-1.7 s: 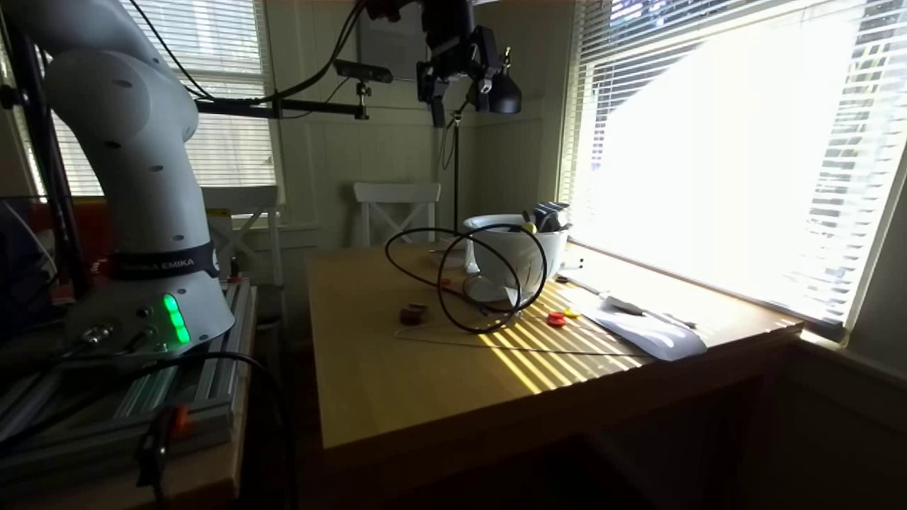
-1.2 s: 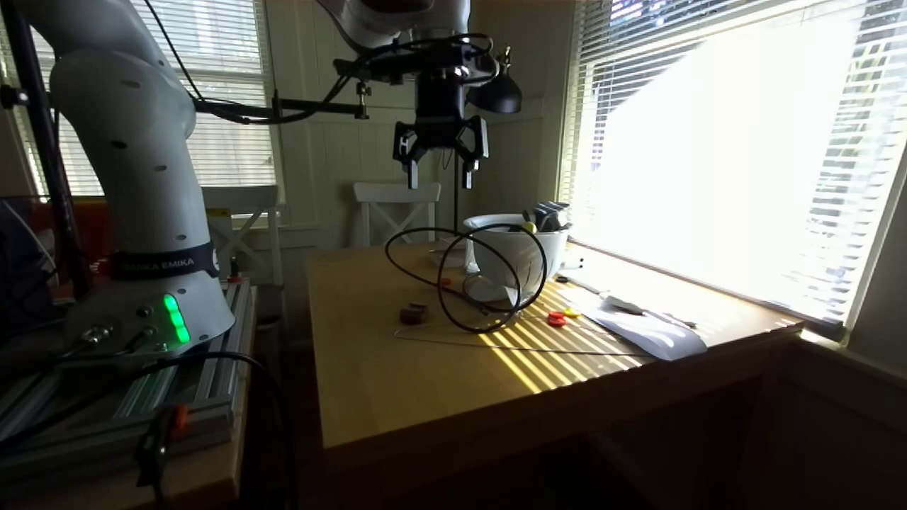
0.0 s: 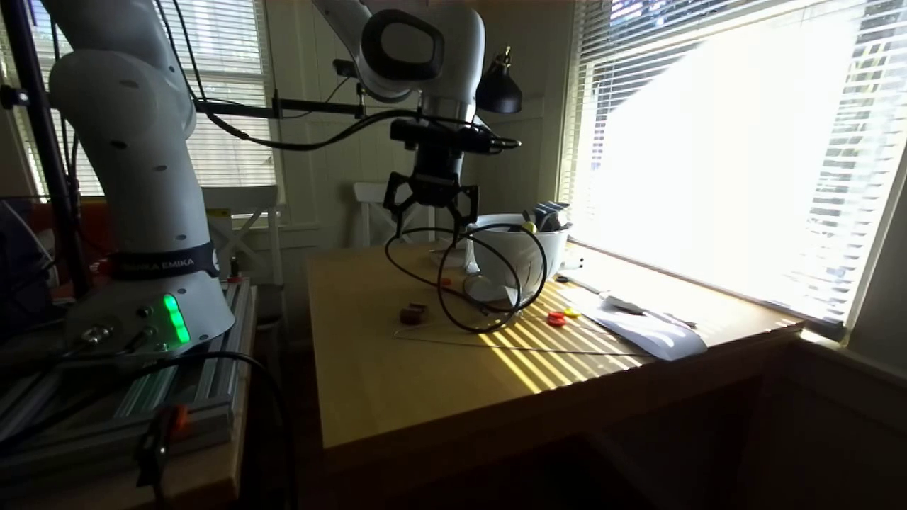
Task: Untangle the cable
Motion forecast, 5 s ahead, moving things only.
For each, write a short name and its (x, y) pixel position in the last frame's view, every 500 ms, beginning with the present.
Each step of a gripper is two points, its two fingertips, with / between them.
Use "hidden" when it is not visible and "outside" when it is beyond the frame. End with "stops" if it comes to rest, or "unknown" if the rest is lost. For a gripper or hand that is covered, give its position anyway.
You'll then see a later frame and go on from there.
black cable: (475, 278) (475, 278) (475, 278) (475, 278) (475, 278) (475, 278) (475, 278) (483, 276) (492, 271) (488, 261) (482, 252)
gripper: (454, 246)/(403, 238) (460, 278)/(412, 267) (476, 282)/(428, 274) (495, 283)/(450, 282) (495, 294)/(452, 294) (496, 310)/(461, 310) (494, 313)/(476, 314) (491, 316)/(484, 316) (517, 269)/(509, 269) (525, 204)/(517, 206) (521, 208)/(514, 210)

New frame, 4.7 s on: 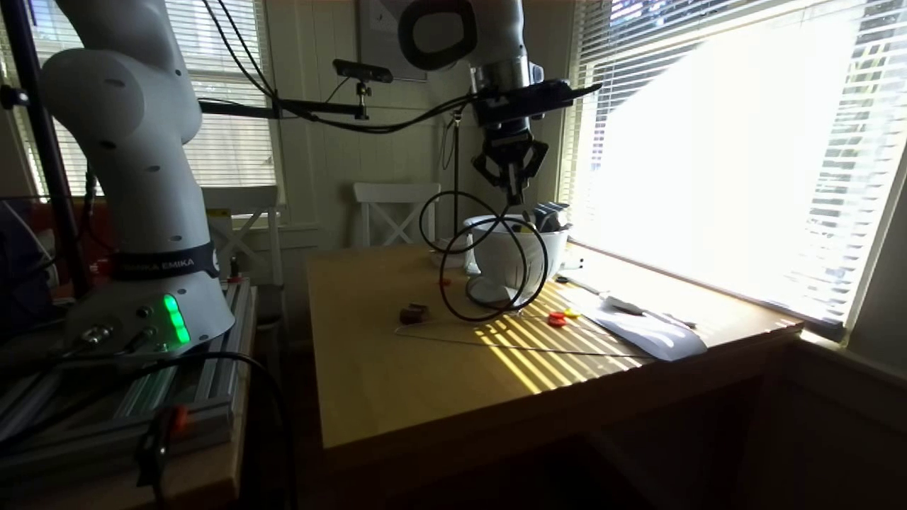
black cable: (485, 256) (481, 249) (496, 248) (498, 252) (500, 270) (494, 288) (492, 295) (511, 297) (520, 281) (529, 239) (539, 197)
wire clothes hanger: (522, 340) (522, 340) (522, 340) (523, 343) (536, 358) (565, 385) (571, 389) (598, 401) (598, 401) hidden hidden
gripper: (520, 203)/(513, 205) (522, 218)/(515, 219) (526, 243)/(519, 243) (510, 242)/(501, 241) (516, 207)/(505, 208) (483, 219)/(472, 220) (476, 245)/(466, 245) (525, 257)/(515, 260) (545, 194)/(538, 200) (521, 48)/(516, 56) outside

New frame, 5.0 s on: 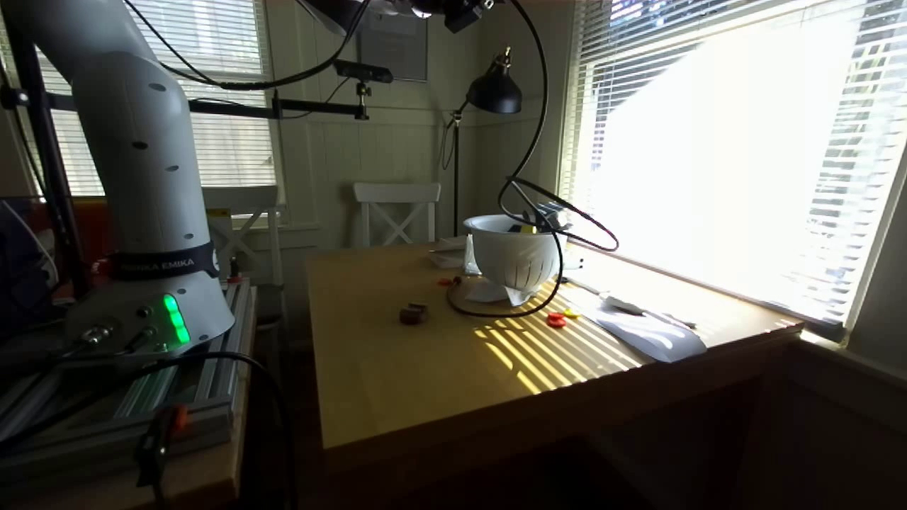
black cable: (539, 197) (531, 199) (524, 213) (517, 247) (508, 270) (507, 273) (507, 273) (507, 270) (505, 263) (489, 243) (477, 225)
gripper: outside outside (506, 42)/(502, 50) (499, 140)/(488, 148) (480, 213)/(446, 220) (485, 215)/(444, 222) (502, 233)/(464, 234) (495, 253)/(479, 252) (503, 239)/(501, 239) (488, 177)/(485, 178) (470, 109)/(468, 111)

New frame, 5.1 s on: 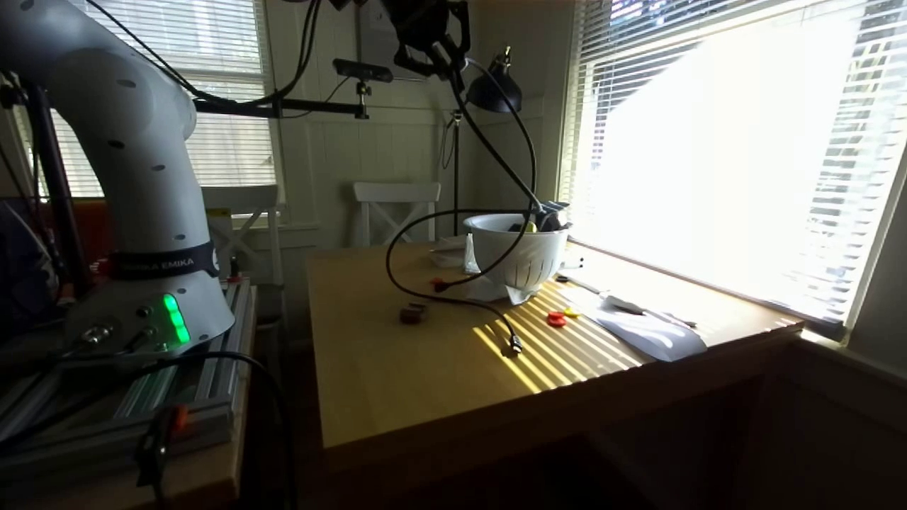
black cable: (475, 221) (467, 217) (454, 284) (440, 325) (441, 326) (440, 330) (431, 343) (429, 344) (429, 345) stops
gripper: (468, 87)/(465, 88) (455, 48)/(452, 51) (447, 195)/(444, 196) (412, 270)/(408, 269) (436, 269)/(406, 264) (445, 259)/(392, 248) (468, 253)/(411, 244) (506, 259)/(457, 257) (517, 310)/(472, 303) (518, 341)/(484, 334) (501, 335)/(494, 333)

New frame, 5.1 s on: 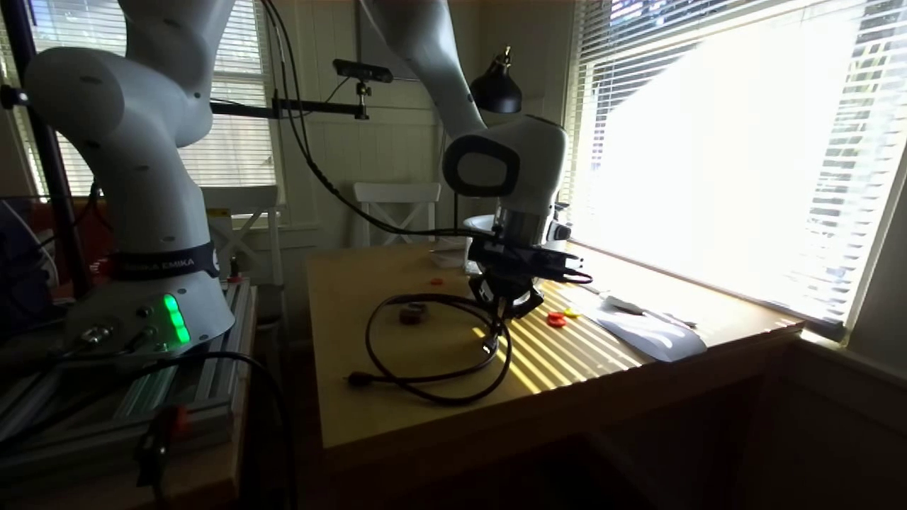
black cable: (435, 350) (434, 343) (432, 336) (416, 334) (399, 332) (387, 333) (377, 336) (376, 335) (380, 335) (383, 337) (380, 343)
gripper: (498, 334)/(494, 333) (508, 293)/(503, 293) (490, 253)/(487, 253) (455, 246)/(452, 247) (398, 250)/(395, 250) (358, 267)/(355, 266) (347, 279)/(344, 277) (347, 260)/(345, 257) (354, 263)/(351, 261) (373, 279)/(370, 277) (378, 297)/(375, 296)

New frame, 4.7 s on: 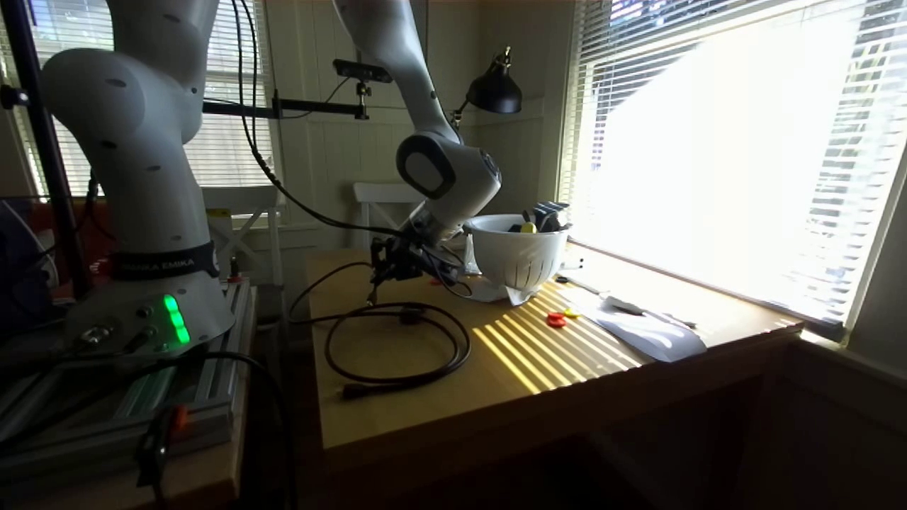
black cable: (383, 339) (378, 348) (380, 360) stops
gripper: (375, 283)/(372, 281) (381, 308)/(377, 306) (383, 313)/(376, 310) (383, 311)/(357, 297) (388, 303)/(346, 285) (391, 286)/(342, 273) (402, 287)/(353, 277) (402, 296)/(352, 287) (403, 316)/(355, 306) (410, 328)/(365, 317) (396, 335)/(369, 328)

